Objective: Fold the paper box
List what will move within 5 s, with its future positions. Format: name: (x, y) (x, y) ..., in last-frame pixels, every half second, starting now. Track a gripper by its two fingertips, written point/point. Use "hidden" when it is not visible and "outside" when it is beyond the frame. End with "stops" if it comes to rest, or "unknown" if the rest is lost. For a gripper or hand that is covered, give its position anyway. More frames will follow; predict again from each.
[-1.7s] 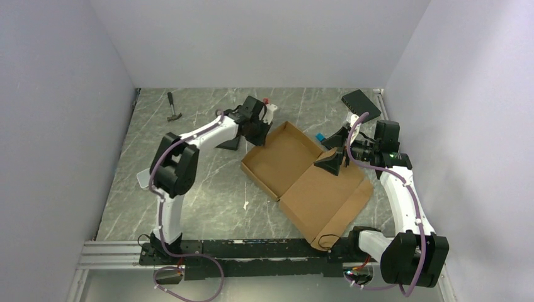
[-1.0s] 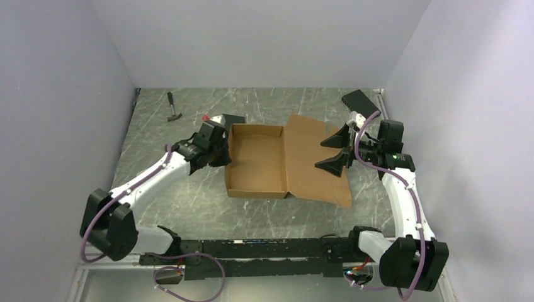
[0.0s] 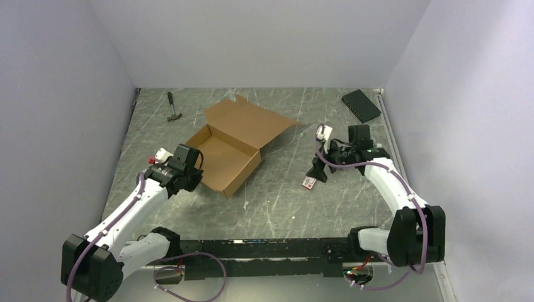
brown cardboard box: (237, 143) (237, 151) stops
small red and white pack: (310, 182) hidden hidden (306, 173) (281, 173) (246, 177) (238, 179) stops
robot's left gripper: (199, 179)/(199, 179) (199, 191)/(199, 191) (203, 192)/(205, 189) (199, 197)/(209, 184) (188, 178)/(204, 168) (183, 186)/(199, 177) (189, 186)/(207, 176) (201, 160)/(224, 159) stops
robot's right gripper: (307, 173)/(316, 155) (307, 188)/(315, 170) (307, 188)/(314, 173) (311, 180)/(318, 167) (263, 171)/(264, 154) (237, 182)/(241, 164) (251, 174)/(251, 150) (324, 165)/(338, 150) (333, 170)/(344, 153) (334, 171)/(345, 155) (334, 169)/(342, 159)

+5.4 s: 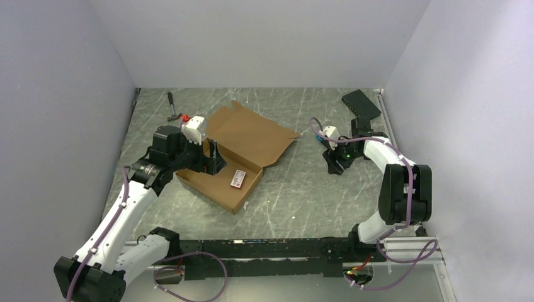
robot's left gripper: (206, 157)/(226, 163) (219, 160)/(235, 170) (255, 170)/(266, 194) (280, 175)/(290, 199) (281, 164)/(295, 185) (284, 161)/(299, 182) (290, 167)/(299, 179) (286, 168)/(295, 180) (273, 171)/(283, 183) (246, 166)/(259, 174) (216, 169)/(230, 169)
robot's right gripper: (329, 171)/(336, 162) (311, 168)/(316, 163) (304, 164)/(306, 161) (297, 170)/(298, 167) (293, 175)/(293, 171) (290, 177)/(290, 173) (289, 178)/(289, 174) (289, 182)/(289, 175) (292, 180)/(292, 173) (294, 179)/(294, 171) (296, 177)/(297, 170)

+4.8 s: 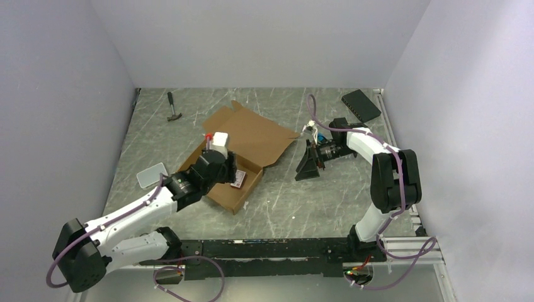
robot's left gripper: (222, 166)/(236, 168) (210, 175)/(224, 173) (205, 174)/(226, 171) (205, 170)/(229, 166) (200, 142)/(224, 142) (192, 157)/(216, 163) (192, 153)/(216, 161) stops
robot's right gripper: (296, 178)/(296, 170) (297, 177)/(298, 169) (297, 176)/(299, 169) (301, 174)/(303, 166) (318, 165)/(327, 156) (324, 153)/(343, 147) (321, 149)/(338, 143) (325, 145)/(331, 143) (327, 149)/(332, 147) (331, 153)/(335, 151) (323, 149)/(326, 147)

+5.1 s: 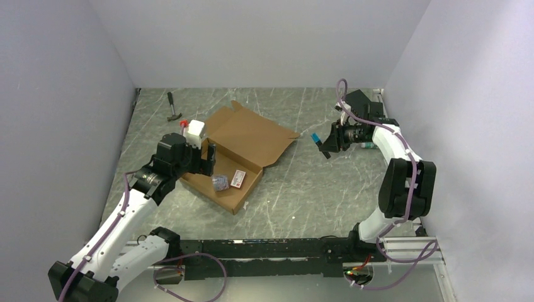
black marker with blue cap: (321, 146) (293, 150) (265, 152) (248, 154) (230, 169) (226, 174) stops
robot's left gripper: (190, 153)/(214, 160) (186, 152)/(211, 158) (182, 152)/(207, 157) (179, 150)/(204, 155) (171, 150)/(197, 152) (171, 149)/(197, 152) (171, 149)/(197, 152) (173, 150)/(199, 153) stops
robot's right gripper: (320, 149)/(323, 147) (293, 153)/(294, 150) (265, 156)/(266, 152) (247, 157)/(249, 153) (225, 177)/(231, 167) (246, 171)/(249, 153) (312, 157)/(324, 144) (333, 144)/(349, 136) (336, 148)/(353, 140) (346, 151)/(366, 146) (361, 142)/(380, 152)

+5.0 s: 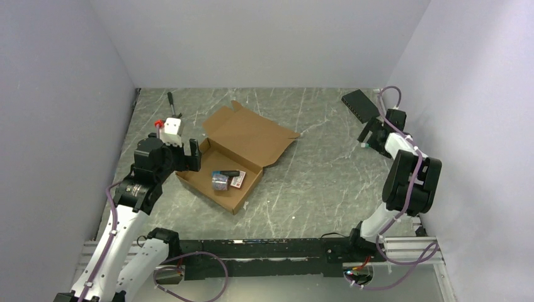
green and white glue stick: (371, 145) (371, 145) (371, 145) (363, 141) (355, 137) (310, 137) (284, 151) (267, 155) (256, 149) (246, 154) (236, 162)
robot's right gripper: (362, 141)/(381, 152) (368, 137)/(382, 150) (368, 141)/(378, 150) (367, 145)/(370, 148) (354, 137)/(357, 138) (310, 137)/(311, 135) (280, 155)/(281, 152) (265, 155)/(266, 153) (254, 152)/(255, 149) (235, 157)/(237, 154) (239, 159)/(243, 148)

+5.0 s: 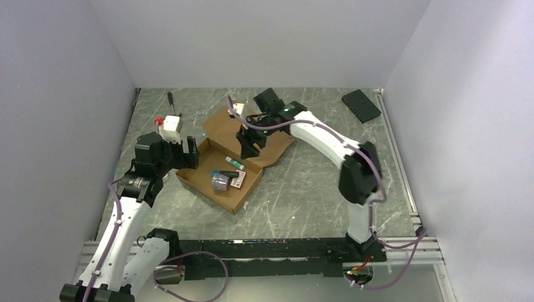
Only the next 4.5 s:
brown cardboard box: (237, 155) (237, 155) (237, 155) (237, 155) (238, 154) (242, 150) stops
small red and white pack: (238, 179) (238, 179) (238, 179) (238, 179) (240, 177) (250, 169) (258, 165) stops
clear tub of paper clips: (220, 183) (220, 183) (220, 183) (220, 183) (222, 182) (235, 176) (246, 173) stops
black marker with blue cap: (226, 174) (226, 174) (226, 174) (226, 174) (228, 173) (237, 168) (245, 165) stops
green and white glue stick: (235, 163) (235, 163) (235, 163) (235, 163) (236, 161) (242, 155) (248, 152) stops
robot's left gripper: (176, 149)/(199, 152) (193, 147)/(213, 153) (197, 167)/(213, 159) (189, 189)/(200, 176) (199, 183)/(202, 179) (214, 184)/(215, 183) (225, 184)/(230, 181) (189, 130)/(209, 124) (192, 118)/(207, 111) (203, 119)/(210, 114)
robot's right gripper: (241, 158)/(245, 147) (299, 148)/(308, 141) (297, 139)/(309, 144) (290, 141)/(303, 149) (289, 141)/(302, 149) (290, 141)/(303, 148) (293, 136)/(307, 141) (291, 110)/(305, 114) (287, 111)/(298, 115) (286, 116)/(290, 118)

